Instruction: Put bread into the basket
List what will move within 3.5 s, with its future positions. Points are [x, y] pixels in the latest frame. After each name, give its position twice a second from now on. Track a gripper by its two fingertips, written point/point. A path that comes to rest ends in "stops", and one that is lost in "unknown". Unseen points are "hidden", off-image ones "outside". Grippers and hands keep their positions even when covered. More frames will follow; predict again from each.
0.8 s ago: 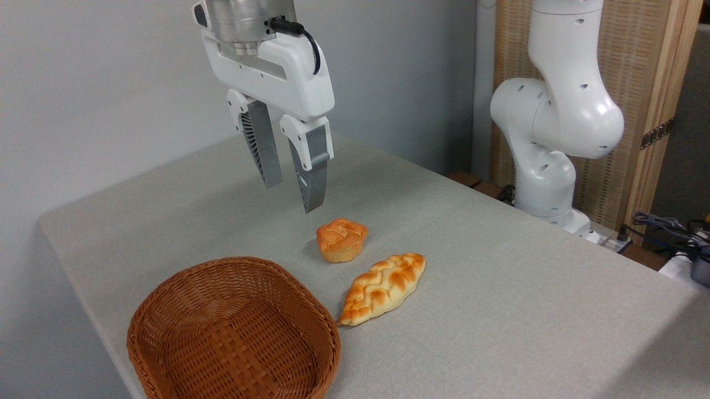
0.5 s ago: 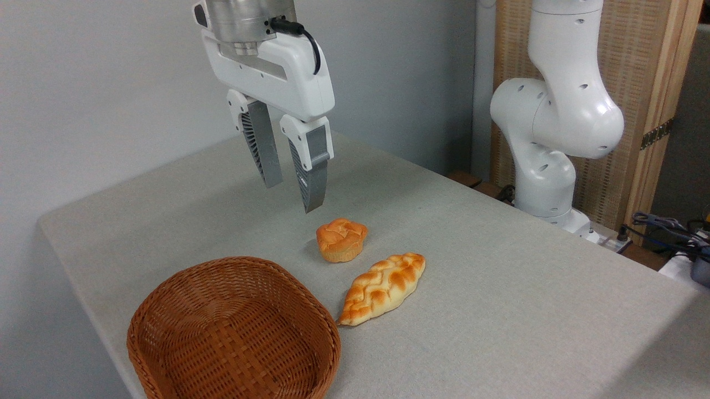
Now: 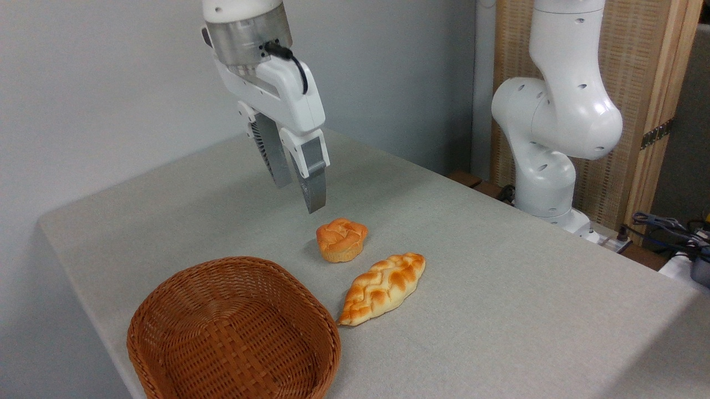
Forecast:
small round bread roll: [342, 241] [342, 241] [342, 239] [344, 242] [306, 233] [258, 256] [230, 306] [230, 315]
robot gripper with gray fingers: [283, 185]/[317, 211] [321, 213]/[347, 237] [333, 226]/[356, 250] [341, 235]/[352, 245] [303, 223]/[311, 232] [256, 244]/[263, 253] [228, 292]/[236, 306] [226, 297]/[235, 317]

